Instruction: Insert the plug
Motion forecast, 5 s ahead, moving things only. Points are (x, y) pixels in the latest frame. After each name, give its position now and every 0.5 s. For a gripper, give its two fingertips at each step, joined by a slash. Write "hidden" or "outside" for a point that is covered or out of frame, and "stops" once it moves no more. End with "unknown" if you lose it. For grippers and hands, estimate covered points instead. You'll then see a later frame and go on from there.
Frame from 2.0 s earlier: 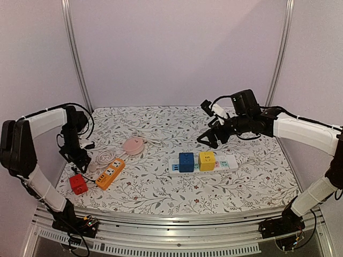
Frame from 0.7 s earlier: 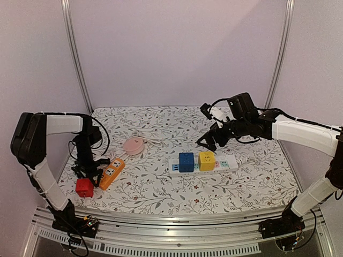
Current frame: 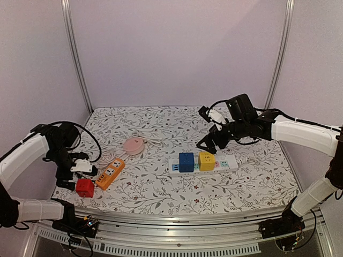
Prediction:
red cube socket: (85, 188) (85, 188) (85, 188) (105, 153) (129, 142) (136, 142) (134, 141) (134, 142) (157, 137) (222, 138) (228, 152)
robot's left gripper: (76, 169)/(73, 190) (81, 181)/(75, 200) (82, 182)/(78, 193) (93, 139)/(91, 153) (136, 137)/(132, 145) (135, 132)/(131, 140) (131, 131)/(126, 139) (131, 133)/(126, 141) (126, 131)/(123, 150) (104, 138)/(111, 162) (74, 135)/(93, 150)
robot's right gripper: (197, 146)/(209, 132) (198, 149)/(210, 134) (198, 149)/(210, 134) (195, 128)/(209, 117) (156, 113)/(172, 106) (133, 144)/(149, 134) (128, 144)/(144, 134) (127, 147)/(138, 140) (154, 144)/(162, 134) (225, 144)/(225, 133) (230, 164)/(227, 153)

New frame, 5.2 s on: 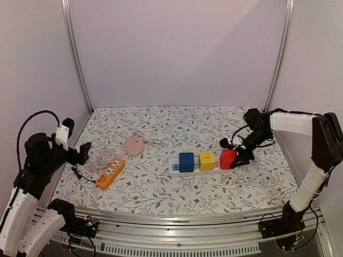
red cube socket: (228, 160) (227, 157) (226, 158) (225, 160) (225, 160) (226, 159) (231, 154) (239, 144) (260, 134) stops
blue cube socket: (186, 162) (186, 162) (186, 162) (186, 163) (186, 163) (186, 163) (194, 152) (207, 133) (240, 116) stops
yellow cube socket: (207, 161) (207, 161) (207, 161) (206, 161) (206, 161) (206, 161) (212, 153) (223, 138) (249, 124) stops
white power strip: (204, 166) (204, 166) (204, 166) (203, 166) (203, 167) (203, 167) (210, 158) (222, 143) (250, 130) stops
robot's left gripper: (71, 134)/(91, 144) (79, 140)/(97, 147) (80, 140)/(98, 147) (81, 141)/(98, 148) (80, 140)/(98, 148) (80, 138)/(97, 147) (80, 138)/(97, 146) (80, 138)/(97, 146) (80, 138)/(97, 146) (81, 140)/(97, 147) (83, 122)/(100, 128)
robot's right gripper: (231, 166)/(228, 156) (229, 164)/(226, 153) (230, 165)/(225, 155) (229, 166)/(224, 157) (226, 165)/(219, 146) (207, 166)/(201, 146) (205, 164)/(203, 153) (217, 144)/(221, 135) (244, 124)/(251, 119) (242, 130)/(254, 121) (239, 99)/(255, 94)

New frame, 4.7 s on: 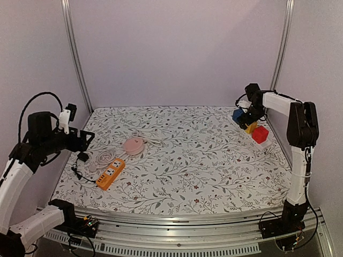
orange power strip: (110, 174) (110, 174) (112, 174) (131, 180) (153, 184) (158, 184) stops
round pink socket with cord: (133, 146) (133, 146) (134, 146) (133, 158) (133, 169) stops
black plug adapter: (83, 157) (83, 157) (83, 157) (83, 157) hidden (83, 157) (83, 157) (83, 157) (83, 157) (84, 157) (98, 138)
robot's left gripper: (78, 131)/(94, 135) (97, 154)/(110, 164) (103, 171)/(114, 181) (125, 181)/(128, 189) (158, 180)/(156, 189) (150, 149)/(151, 167) (79, 150)/(86, 160) (72, 152)/(86, 156) (75, 155)/(85, 159) (79, 158)/(84, 160) (88, 139)/(93, 145)
robot's right gripper: (241, 127)/(254, 117) (227, 100)/(244, 95) (218, 120)/(235, 112) (220, 122)/(237, 114) (220, 126)/(238, 117) (217, 120)/(234, 113) (215, 113)/(229, 106) (208, 116)/(219, 111) (207, 118)/(219, 114) (206, 117)/(218, 113) (204, 108)/(217, 106)

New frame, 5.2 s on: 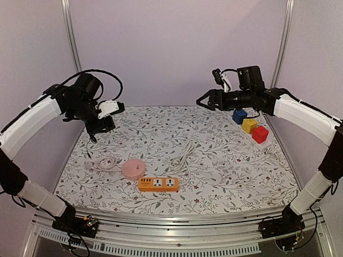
black plug adapter: (107, 125) (142, 125) (151, 121) (153, 121) (157, 128) (165, 143) (161, 145) (160, 146) stops
robot's left gripper: (103, 122)/(106, 131) (135, 121)/(133, 133) (146, 112)/(146, 125) (147, 115)/(147, 128) (146, 115)/(147, 141) (145, 124)/(148, 155) (154, 136)/(155, 158) (157, 142)/(157, 147) (156, 141)/(156, 147) (155, 136)/(155, 153) (156, 141)/(156, 156)
robot's right gripper: (198, 103)/(208, 104) (159, 131)/(168, 130) (152, 130)/(159, 126) (151, 120)/(153, 118) (152, 129)/(154, 126) (166, 146)/(166, 139) (160, 150)/(160, 142) (160, 151)/(160, 143) (162, 156)/(163, 140) (161, 151)/(162, 144) (160, 152)/(161, 145)

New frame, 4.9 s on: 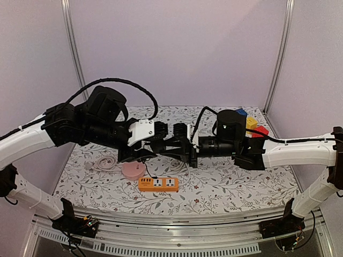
black plug adapter: (157, 146) (158, 148) (157, 151) (148, 133) (147, 143) (154, 176) (155, 180) (157, 181) (159, 180) stops
robot's left gripper: (156, 141)/(156, 156) (157, 139)/(157, 154) (159, 148)/(159, 152) (128, 126)/(129, 130) (149, 159)/(149, 164) (153, 174)/(153, 179) (157, 178)/(157, 182) (157, 178)/(157, 183) (159, 180)/(159, 185) (152, 172)/(150, 194) (110, 130)/(113, 151)
robot's right gripper: (160, 152)/(161, 145) (162, 154)/(162, 147) (161, 157)/(162, 150) (178, 150)/(184, 136) (181, 157)/(188, 144) (180, 161)/(188, 149) (180, 161)/(188, 150) (182, 165)/(190, 153) (188, 165)/(196, 152) (187, 164)/(195, 150) (179, 149)/(188, 136)

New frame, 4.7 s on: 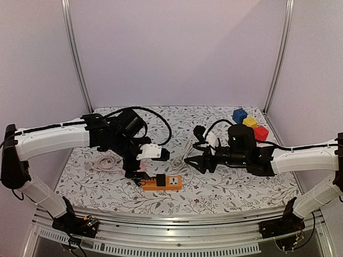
round pink socket with cord: (133, 169) (133, 169) (133, 169) (134, 169) (137, 164) (138, 154) (138, 155) (139, 163) (140, 166) (141, 166) (150, 158)
robot's left gripper: (152, 154)/(148, 179) (81, 142)/(83, 155) (87, 159)/(87, 171) (89, 163)/(89, 170) (87, 164)/(88, 167) (89, 156)/(89, 158) (99, 151)/(100, 153) (102, 156)/(103, 157) (105, 157)/(105, 158) (106, 157)/(107, 159) (100, 129)/(106, 144)
robot's right gripper: (185, 160)/(193, 146) (172, 145)/(182, 132) (162, 155)/(172, 139) (160, 154)/(170, 138) (159, 155)/(169, 139) (155, 151)/(165, 134) (131, 151)/(137, 123) (120, 162)/(119, 145) (116, 160)/(114, 150) (116, 153)/(115, 151) (126, 132)/(126, 130)

